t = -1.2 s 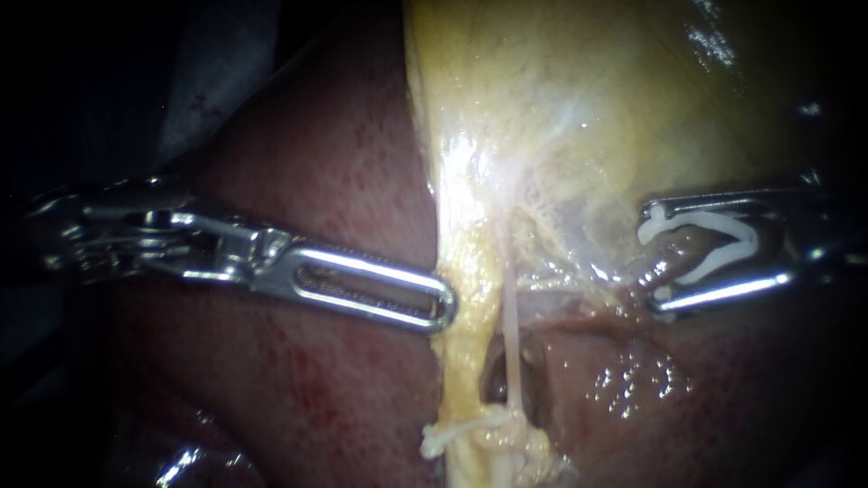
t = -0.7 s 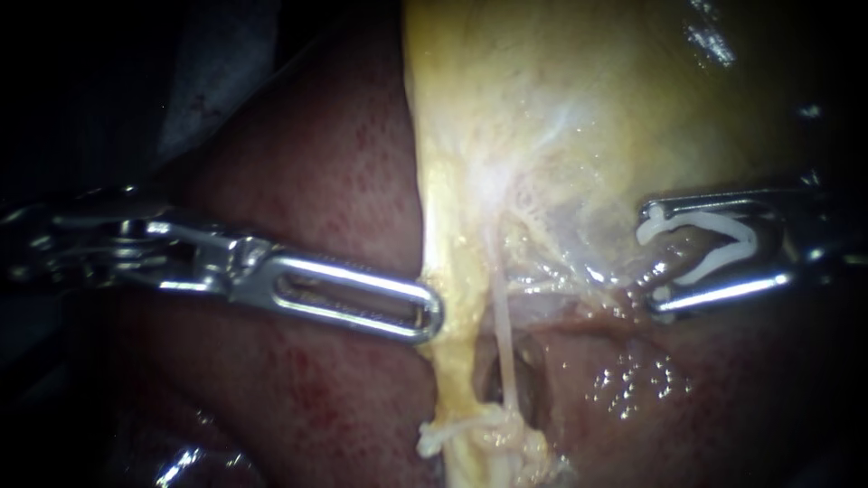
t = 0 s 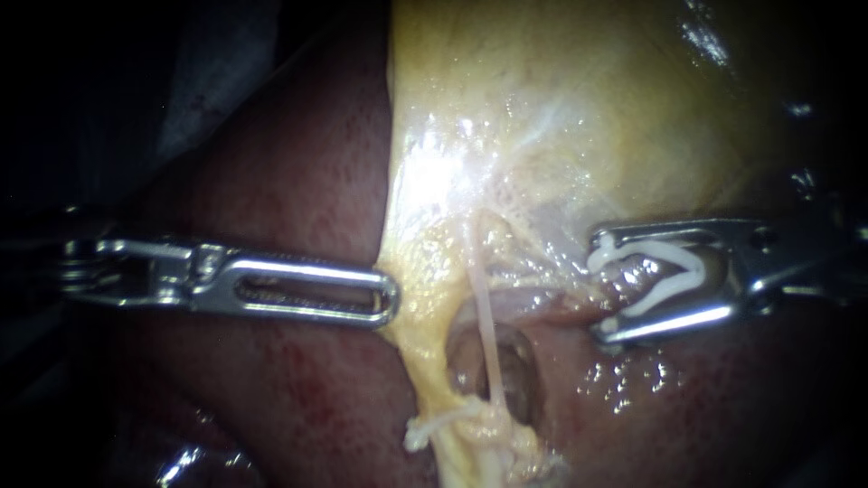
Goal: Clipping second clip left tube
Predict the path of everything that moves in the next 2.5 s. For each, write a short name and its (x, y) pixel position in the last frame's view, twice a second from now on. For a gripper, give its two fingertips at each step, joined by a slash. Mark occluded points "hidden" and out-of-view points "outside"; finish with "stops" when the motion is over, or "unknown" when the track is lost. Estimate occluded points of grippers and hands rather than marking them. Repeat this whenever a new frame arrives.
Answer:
white surgical clip: (646, 279) (577, 321) (507, 362) (475, 381) (452, 395) (429, 409)
left gripper: (397, 298)/(395, 305) (395, 303)/(392, 310) (392, 308)/(389, 315) (393, 311)/(389, 318) stops
right gripper: (593, 240)/(599, 338) (529, 282)/(531, 376) (464, 325)/(463, 415) (433, 351)/(430, 424) (410, 373)/(407, 426) (387, 394)/(384, 428)

